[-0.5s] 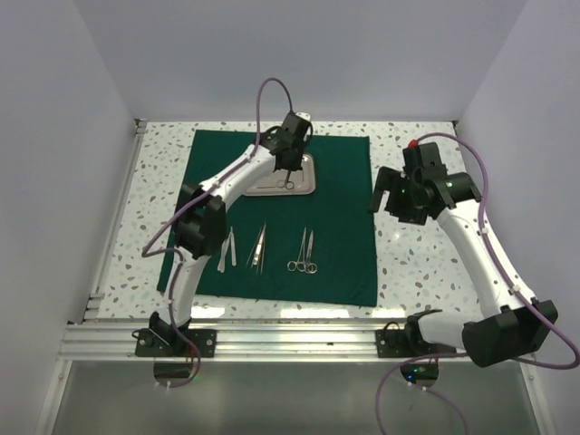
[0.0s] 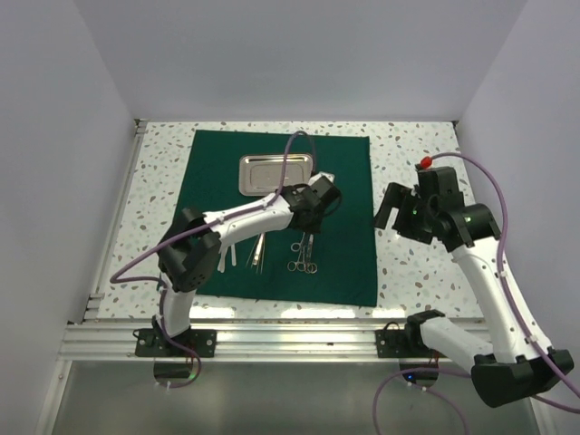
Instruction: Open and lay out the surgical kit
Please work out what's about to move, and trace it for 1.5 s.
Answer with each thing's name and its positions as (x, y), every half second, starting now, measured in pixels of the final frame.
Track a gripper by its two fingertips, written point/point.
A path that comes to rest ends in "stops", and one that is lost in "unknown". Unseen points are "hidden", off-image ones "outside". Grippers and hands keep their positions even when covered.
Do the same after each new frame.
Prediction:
steel ring-handled surgical scissors: (304, 233) (316, 257) stops
robot's left gripper: (309, 226)/(310, 227) (309, 244)/(321, 246) (284, 219)/(314, 223) (221, 188)/(259, 190)
robot's right gripper: (373, 223)/(401, 233) (383, 244)/(412, 253) (386, 246)/(418, 255) (385, 224)/(416, 229)

